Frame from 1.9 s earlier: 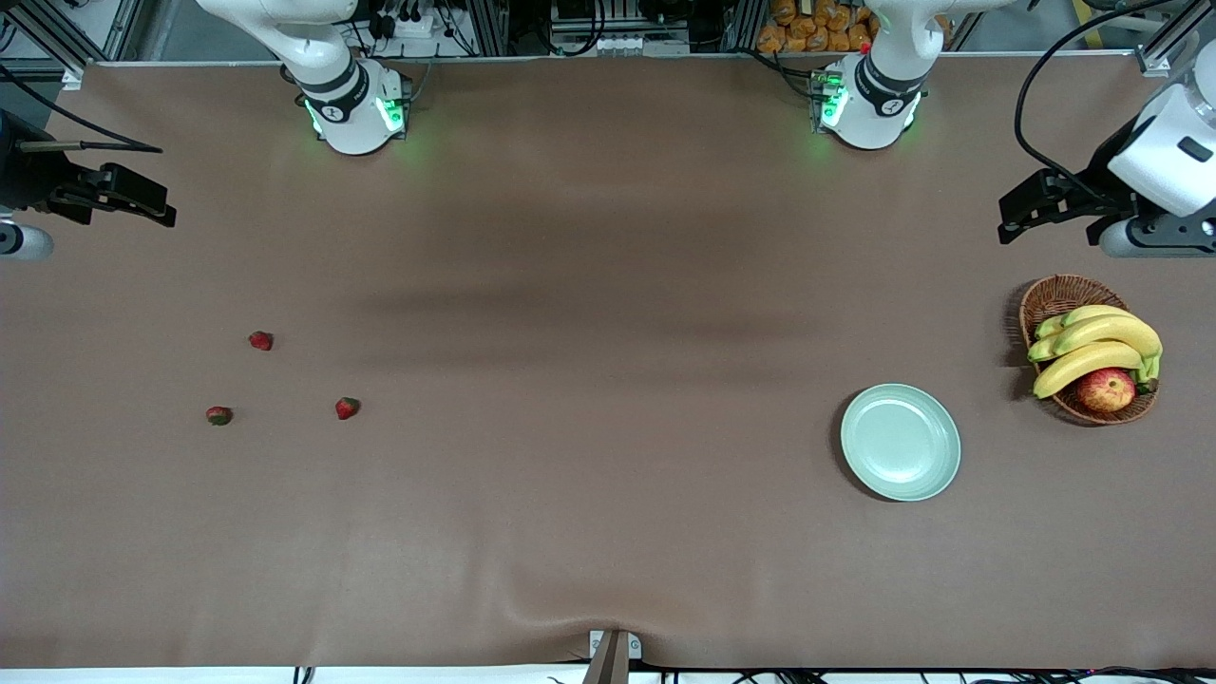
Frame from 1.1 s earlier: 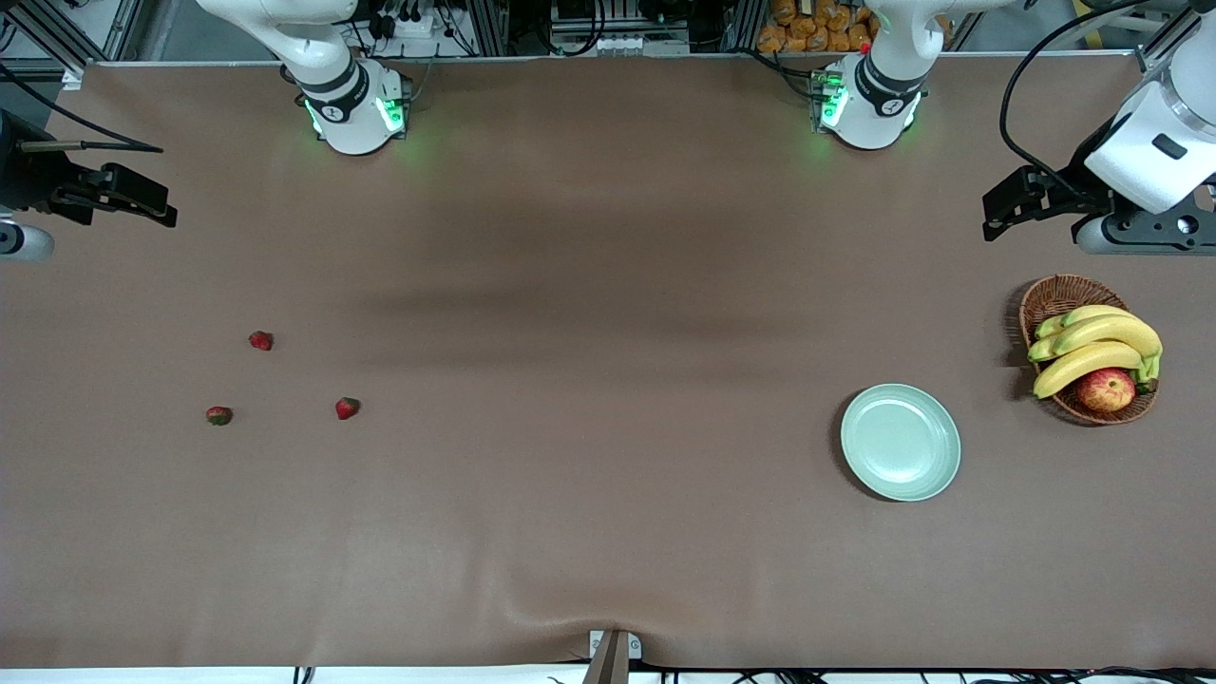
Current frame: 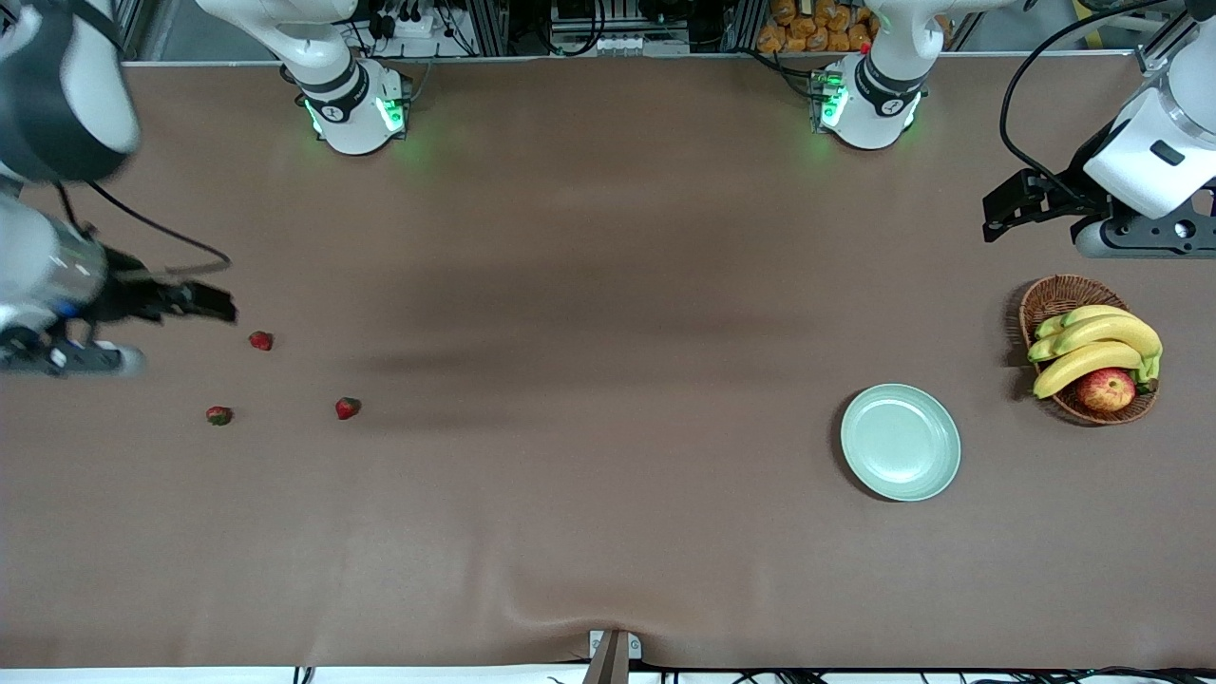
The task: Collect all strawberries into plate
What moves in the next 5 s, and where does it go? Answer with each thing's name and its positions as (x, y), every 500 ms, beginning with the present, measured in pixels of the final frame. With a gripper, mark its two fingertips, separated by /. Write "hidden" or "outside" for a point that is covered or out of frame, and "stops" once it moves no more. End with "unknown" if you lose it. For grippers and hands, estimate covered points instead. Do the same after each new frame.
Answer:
red strawberry: (348, 407) (348, 407) (348, 407) hidden hidden hidden hidden hidden hidden (468, 389) (534, 375)
robot's left gripper: (988, 236)/(1069, 237) (986, 238)/(1066, 239) (981, 241)/(1060, 243) (981, 245)/(1060, 246) (968, 250)/(1046, 252) (956, 254)/(1033, 257) (936, 260)/(1011, 265) (925, 262)/(998, 267) (877, 260)/(949, 262) (858, 288)/(926, 286) (827, 308)/(892, 304)
robot's right gripper: (165, 316)/(232, 315) (257, 410)/(315, 407) (292, 415)/(342, 415) (300, 412)/(349, 413) (312, 409)/(358, 410) (317, 406)/(364, 408) (332, 405)/(367, 405) (343, 406)/(359, 406) (380, 407)/(397, 404) (478, 377)/(496, 374) (541, 364)/(558, 362)

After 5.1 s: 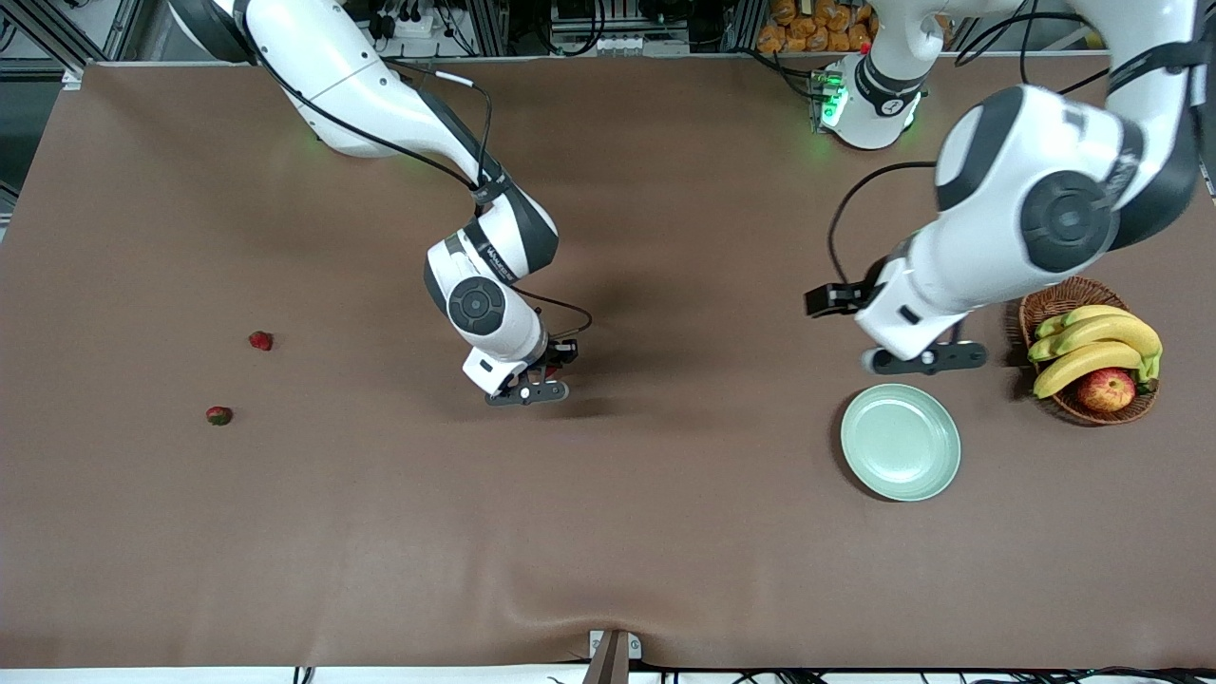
red strawberry: (547, 372) (545, 372) hidden hidden (545, 372) (545, 372) (545, 372) (545, 372) (549, 379) (558, 395) (566, 410)
robot's left gripper: (814, 312)/(878, 307) (753, 331)/(814, 319) (690, 358)/(746, 343) (594, 371)/(647, 357) (533, 364)/(587, 360) (530, 376)/(582, 378) (524, 367)/(573, 372) (523, 365)/(571, 371) (519, 369)/(567, 376) (528, 377)/(553, 379) (526, 382)/(542, 382)
robot's right gripper: (542, 364)/(559, 362) (527, 372)/(565, 368) (462, 380)/(516, 379) (345, 355)/(408, 359) (136, 325)/(207, 326) (24, 313)/(99, 320) (46, 326)/(118, 332) (117, 346)/(178, 351) (161, 377)/(215, 383) (169, 411)/(220, 415) (180, 411)/(230, 413)

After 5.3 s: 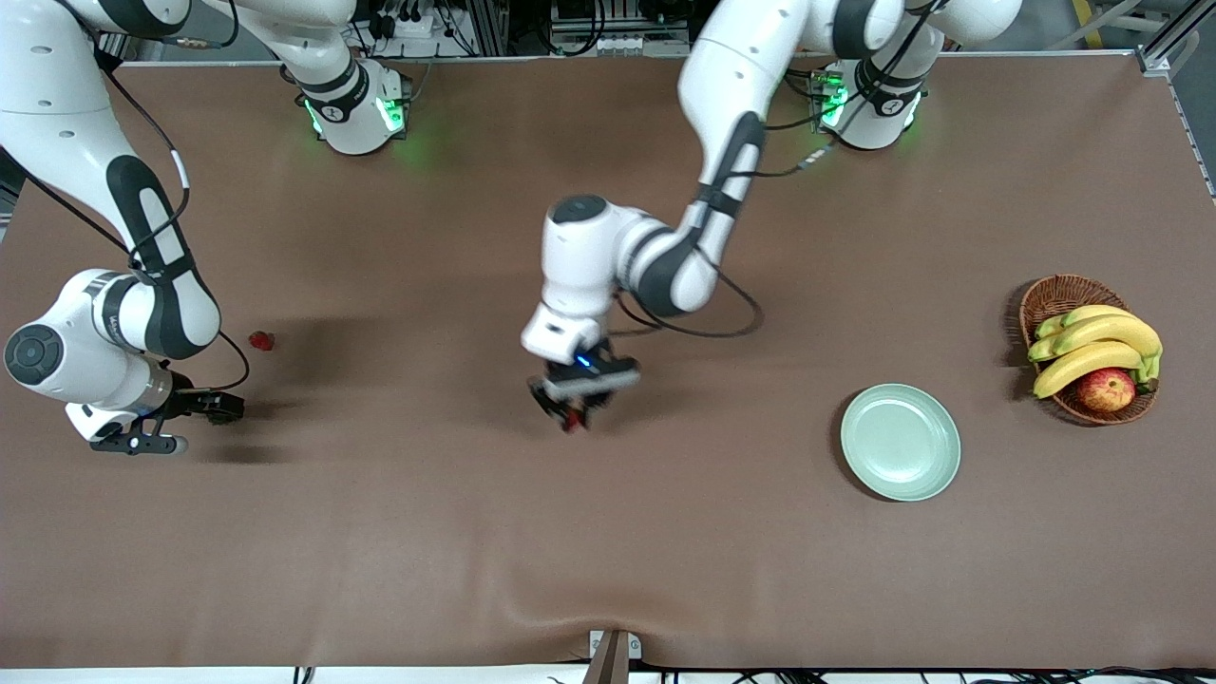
red strawberry: (572, 420) hidden (864, 509) hidden hidden (903, 424) hidden hidden (904, 424) stops
dark red strawberry: (219, 414) (219, 414) (219, 414) hidden hidden hidden hidden hidden hidden (545, 386) (545, 386)
robot's left gripper: (566, 432)/(583, 428) (746, 528)/(757, 515) (871, 529)/(876, 511) (909, 477)/(913, 460) (922, 443)/(928, 427) (910, 446)/(919, 425) (899, 469)/(920, 422) (855, 470)/(882, 425) (801, 467)/(834, 425) (731, 451)/(770, 415) (638, 432)/(682, 406)
robot's right gripper: (191, 411)/(238, 412) (197, 412)/(239, 414) (204, 413)/(234, 414) (210, 415)/(226, 416) (205, 424)/(222, 424) (251, 433)/(270, 435) (428, 396)/(446, 397) (531, 382)/(547, 381) (536, 389)/(561, 387) (471, 415)/(522, 415) (315, 410)/(366, 409)

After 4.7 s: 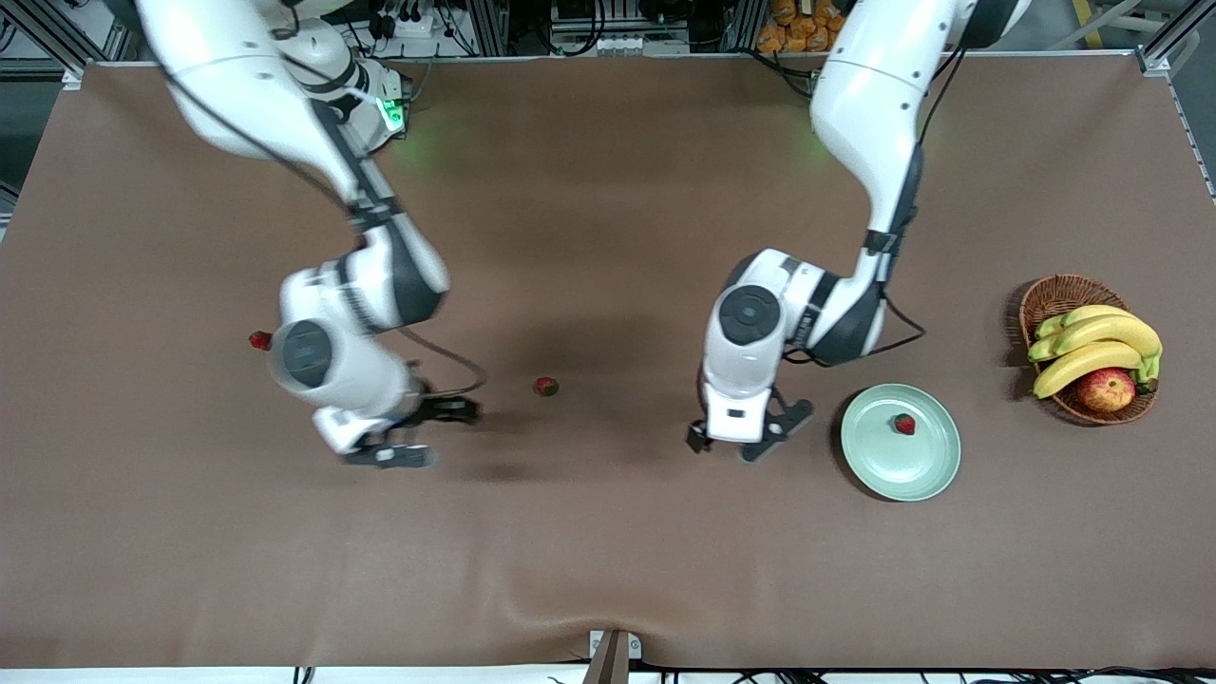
dark red strawberry: (545, 386) (545, 386) (545, 386) (545, 386) (545, 386) (545, 386) (551, 386) (547, 395) hidden (823, 496) hidden
robot's left gripper: (705, 447)/(745, 415) (605, 424)/(650, 402) (535, 400)/(584, 391) (524, 383)/(574, 383) (528, 385)/(578, 387) (530, 389)/(579, 391) (541, 394)/(559, 394) (532, 398)/(549, 396) (654, 490)/(668, 480) (800, 518)/(809, 502) (861, 493)/(869, 476)
robot's right gripper: (417, 418)/(469, 419) (287, 405)/(335, 402) (242, 375)/(285, 368) (245, 360)/(288, 354) (235, 353)/(278, 345) (236, 344)/(279, 336) (245, 343)/(276, 336) (252, 348)/(268, 345) (251, 349)/(265, 347) (252, 350)/(268, 349) (409, 357)/(425, 359)

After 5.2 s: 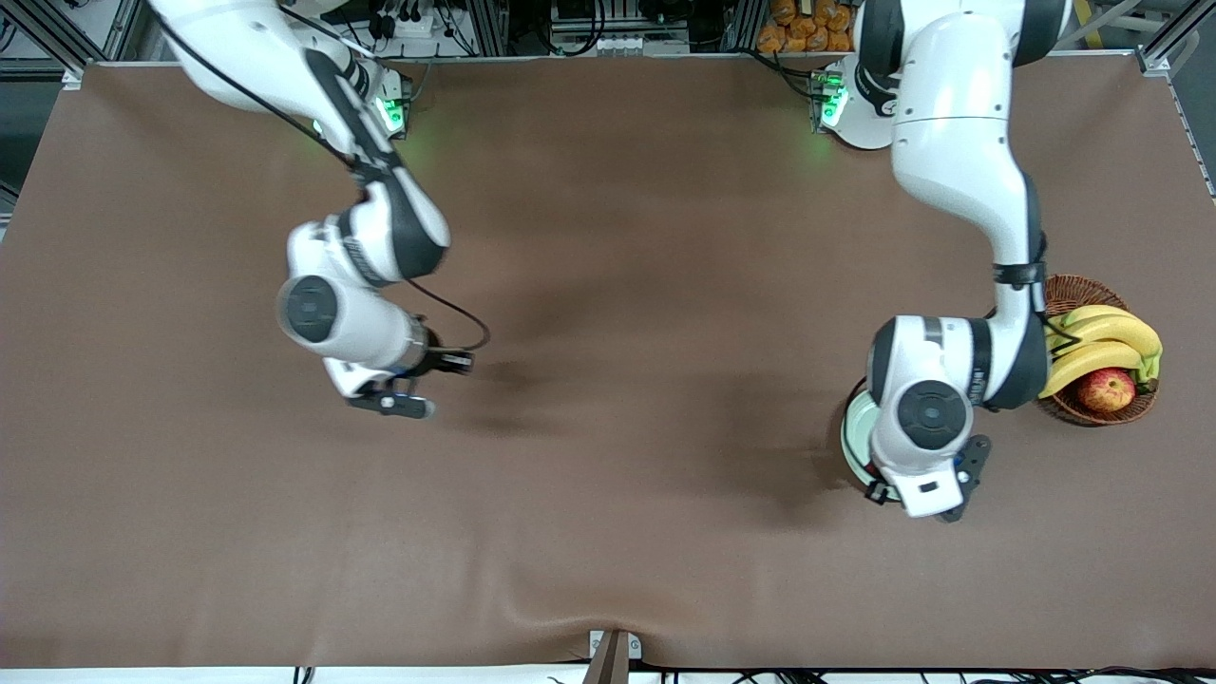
dark red strawberry: hidden (897, 447) (870, 441) (858, 441) stops
red strawberry: hidden hidden hidden (547, 389) (547, 389) hidden (547, 389) (547, 389) (549, 390) (551, 391) (569, 402)
robot's left gripper: (877, 481)/(885, 465) (903, 460)/(911, 444) (888, 467)/(912, 433) (766, 443)/(806, 407) (651, 426)/(694, 396) (557, 414)/(606, 399) (534, 398)/(585, 393) (525, 383)/(574, 383) (525, 384)/(574, 385) (528, 387)/(573, 388) (540, 393)/(557, 392)
robot's right gripper: (446, 365)/(461, 367) (530, 380)/(545, 383) (534, 391)/(557, 395) (510, 403)/(558, 413) (391, 366)/(451, 377) (208, 328)/(278, 332) (127, 322)/(199, 324) (64, 259)/(140, 261) (48, 254)/(122, 260) stops

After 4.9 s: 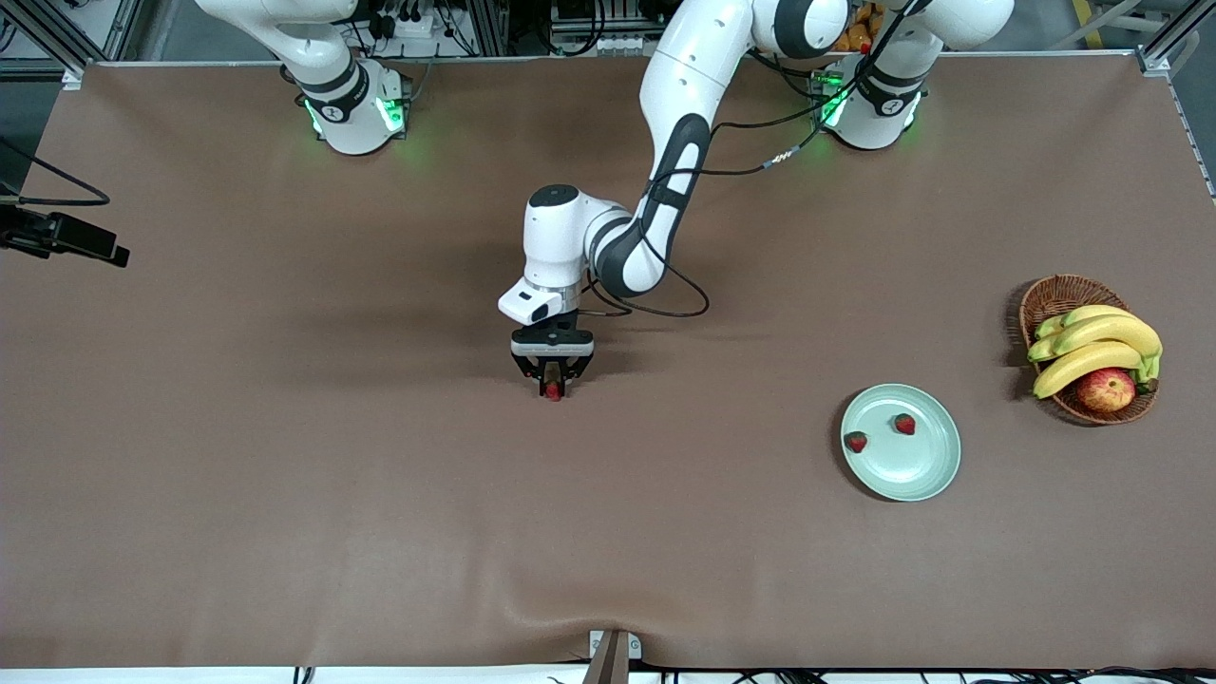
red strawberry: (553, 391) (618, 433) (683, 475) (769, 486) hidden hidden hidden hidden (939, 443) stops
robot's left gripper: (539, 392)/(558, 392) (537, 401)/(555, 399) (658, 486)/(673, 475) (767, 495)/(777, 480) (883, 506)/(887, 487) (902, 457)/(910, 442) (911, 464)/(932, 431) (970, 471)/(1003, 426) (989, 411)/(1036, 374) (984, 326)/(1048, 306) (1009, 252)/(1082, 247)
robot's right gripper: (54, 252)/(125, 259) (53, 251)/(124, 258) (54, 251)/(125, 258) (51, 250)/(123, 257) (46, 226)/(119, 232) (33, 205)/(110, 210) stops

